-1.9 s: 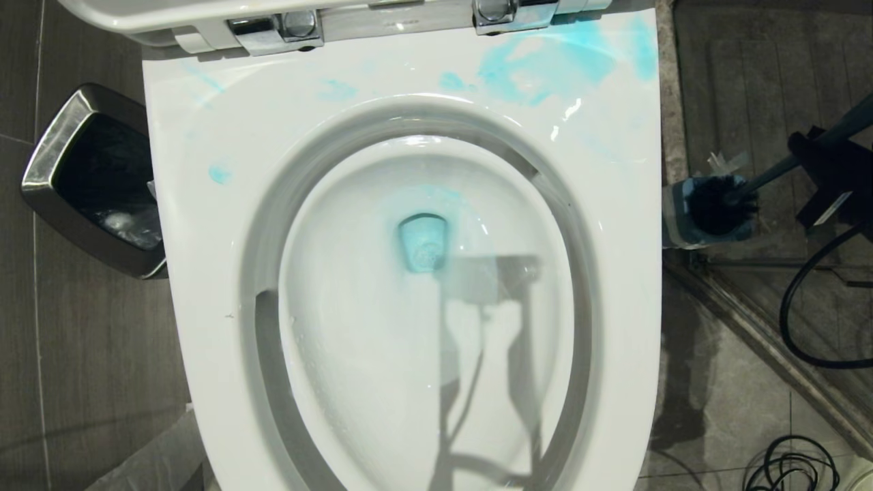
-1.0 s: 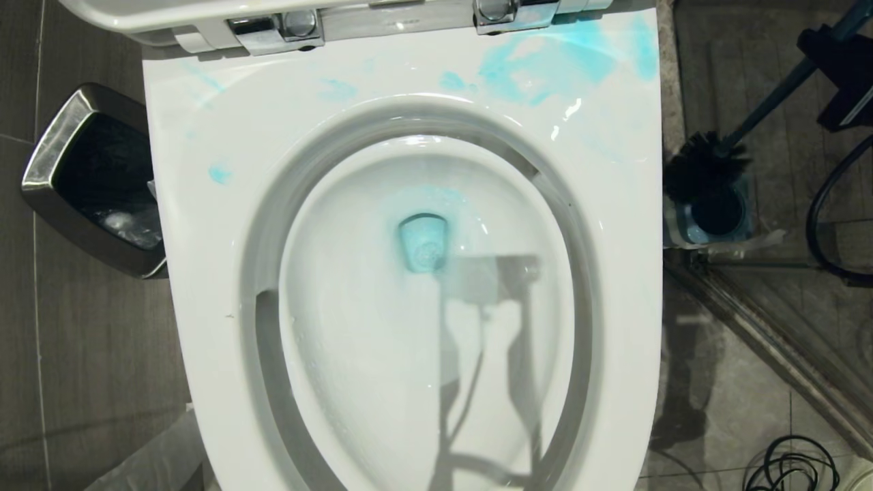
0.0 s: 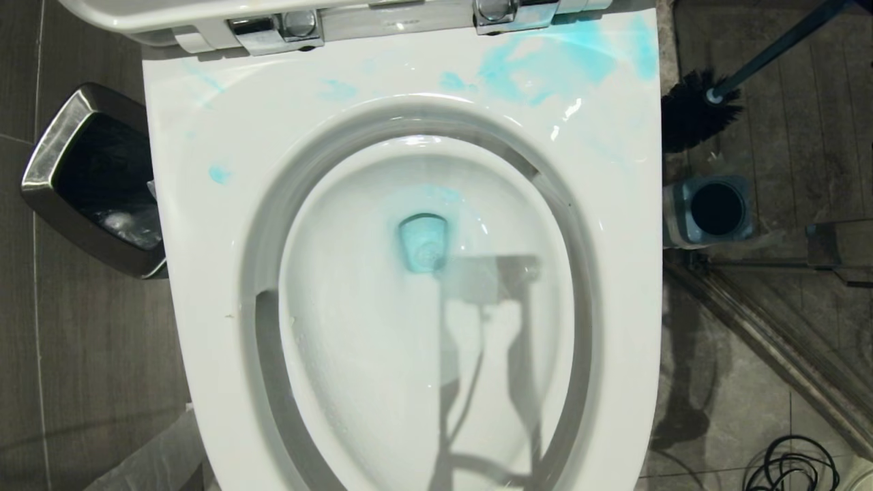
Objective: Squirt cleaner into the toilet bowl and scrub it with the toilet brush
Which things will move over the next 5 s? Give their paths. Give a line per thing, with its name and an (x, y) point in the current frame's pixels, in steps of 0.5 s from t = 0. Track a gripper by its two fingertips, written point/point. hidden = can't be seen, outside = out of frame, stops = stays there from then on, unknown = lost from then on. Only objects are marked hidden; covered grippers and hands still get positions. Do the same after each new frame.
toilet brush with blue handle: (757, 65) (763, 69) (771, 75) (776, 78) (784, 74) (784, 75) (730, 86) (595, 105) (495, 127) (460, 143) (442, 151)
robot's right gripper: outside outside outside outside outside outside outside (633, 17)/(646, 15) (483, 39)/(498, 38) (439, 130)/(452, 127) (426, 152)/(437, 150)

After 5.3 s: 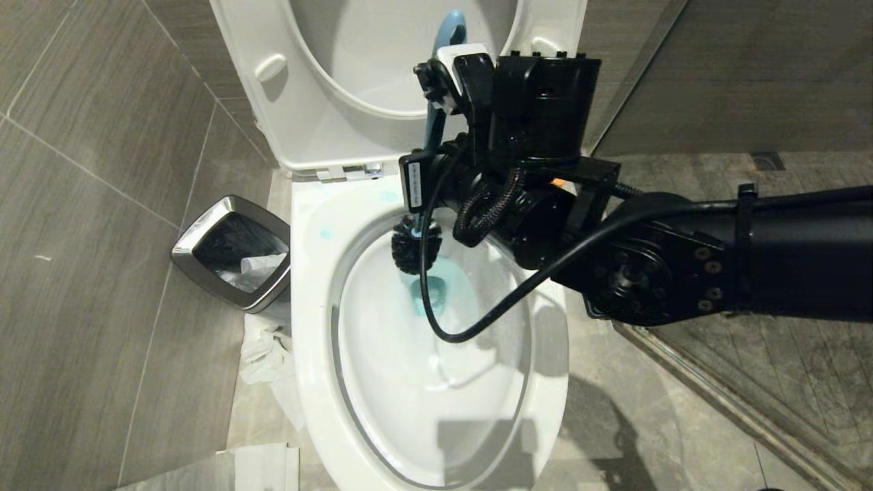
toilet brush with blue handle: (428, 153) (385, 199) (428, 255) (491, 224) (516, 198) (485, 178) (437, 183) (402, 223) (398, 297) (477, 289) (518, 232)
robot's right gripper: (410, 151)/(421, 149) (360, 203)/(371, 199) (405, 263)/(417, 258) (463, 239)/(475, 235) (497, 206)/(508, 202) (462, 184)/(474, 181) (425, 174)/(436, 172) (356, 209)/(368, 205) (373, 299)/(385, 291) (450, 305)/(462, 297) (495, 241)/(506, 236)

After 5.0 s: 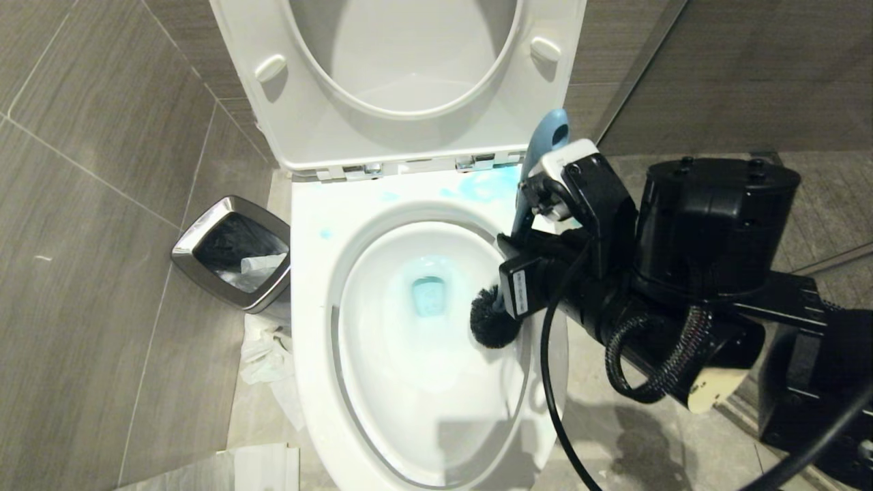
toilet brush with blue handle: (518, 232) (456, 201) (391, 235) (400, 234) (421, 226) (424, 223) (428, 210) (430, 217) (458, 171) (509, 136) (535, 91)
robot's right gripper: (495, 241)/(506, 236) (439, 202)/(450, 198) (370, 236)/(381, 231) (377, 233)/(387, 228) (406, 226)/(415, 222) (404, 217)/(413, 214) (408, 207)/(417, 203) (406, 221)/(415, 217) (421, 193)/(433, 188) (493, 96)/(508, 92) outside

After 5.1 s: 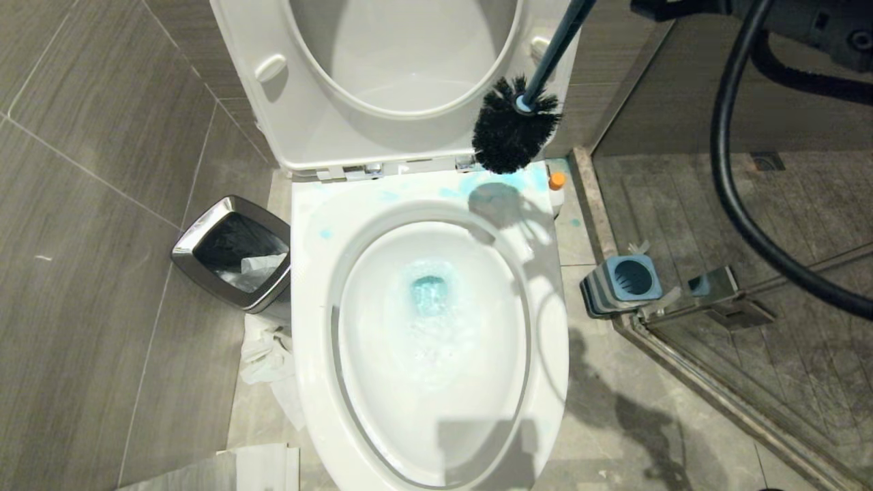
toilet brush with blue handle: (542, 79) (558, 76) (590, 71) (650, 86) (711, 117) (713, 149) (707, 183) (691, 204) (672, 217) (667, 230) (672, 239)
robot's right gripper: outside outside outside outside (722, 70)/(735, 68) (716, 154)/(727, 153) (704, 185)/(714, 184) (683, 201)/(692, 200) (667, 213)/(675, 212) (653, 241)/(660, 241) (653, 268)/(654, 268)

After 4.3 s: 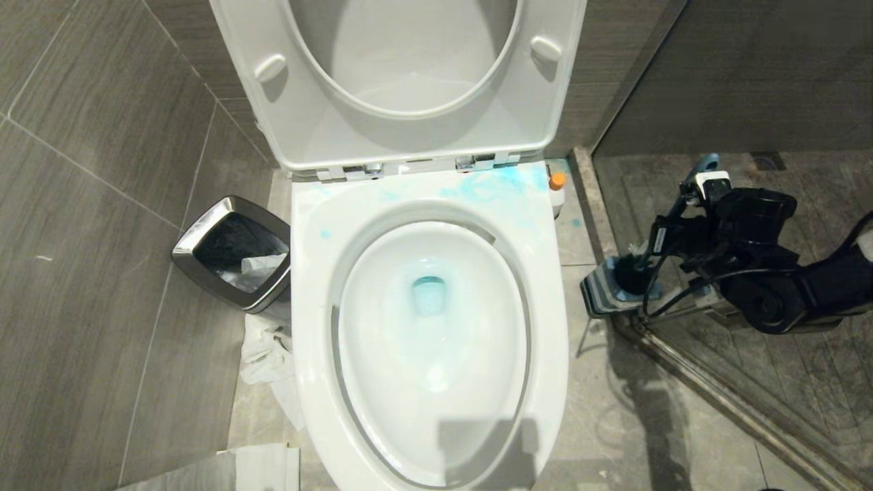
toilet brush with blue handle: (664, 225) (669, 235) (674, 245) (679, 254) stops
robot's right gripper: (659, 226)/(667, 225) (652, 263)/(653, 263) (659, 275)/(660, 275) (687, 262)/(689, 262) (810, 177)/(812, 177) outside outside outside outside outside outside

